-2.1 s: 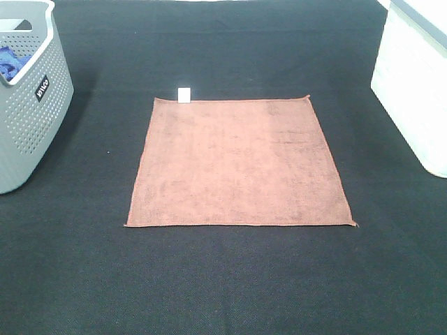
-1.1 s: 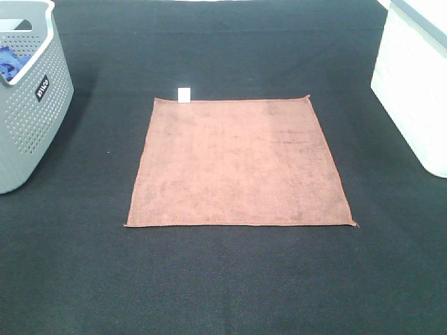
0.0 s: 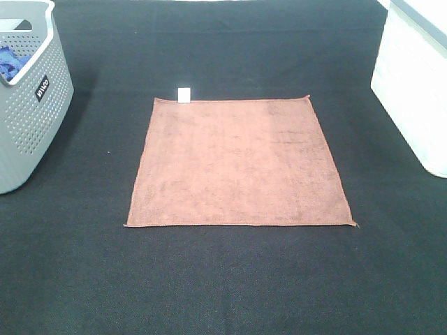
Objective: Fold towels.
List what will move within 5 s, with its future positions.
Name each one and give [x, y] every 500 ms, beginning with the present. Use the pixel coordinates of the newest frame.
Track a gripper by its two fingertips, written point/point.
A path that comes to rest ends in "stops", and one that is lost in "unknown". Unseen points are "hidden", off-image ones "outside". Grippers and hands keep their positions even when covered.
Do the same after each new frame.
left gripper: outside outside outside outside outside outside [38, 172]/[10, 191] [106, 185]/[71, 204] [150, 195]/[118, 213] [174, 196]/[154, 208] [173, 201]/[170, 204]
right gripper: outside outside outside outside outside outside [393, 146]/[435, 157] [348, 172]/[396, 188] [316, 186]/[356, 204] [306, 187]/[335, 201] [309, 191]/[322, 197]

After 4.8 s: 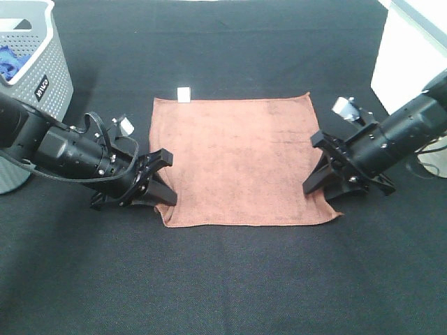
orange towel: [240, 164] [239, 163] [228, 179] [220, 165] [224, 149] [221, 149] [221, 149] [221, 149] [215, 147] [209, 145] [226, 146]
left gripper: [176, 202]/[172, 205] [169, 200]/[166, 203] [134, 223]/[130, 227] [127, 186]/[124, 190] [138, 139]/[133, 142] [153, 138]/[135, 142] [143, 145]/[107, 154] [149, 150]/[115, 162] [135, 141]/[122, 147] [132, 125]/[128, 127] [202, 109]/[198, 112]
right gripper: [305, 192]/[324, 200] [316, 190]/[320, 193] [331, 202]/[335, 204] [322, 154]/[326, 157] [305, 113]/[311, 116] [298, 116]/[311, 125] [299, 120]/[329, 133] [300, 121]/[336, 136] stops

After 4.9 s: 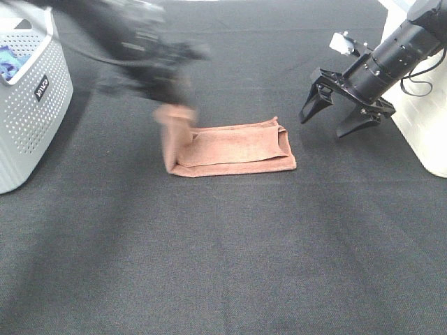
orange towel: [222, 145] [237, 146] stops
left gripper: [184, 103]/[180, 106] [252, 124]/[248, 126] [236, 80]/[219, 88] [215, 34]/[183, 48] [199, 38]/[169, 50] [183, 38]/[150, 45] [163, 38]/[128, 40] outside outside outside outside
right gripper: [302, 123]/[337, 137] [301, 125]/[337, 141] [265, 112]/[303, 128] [229, 100]/[268, 117] [232, 121]/[261, 144] [266, 112]/[299, 131] [303, 97]/[343, 112] [358, 54]/[411, 61] outside outside outside

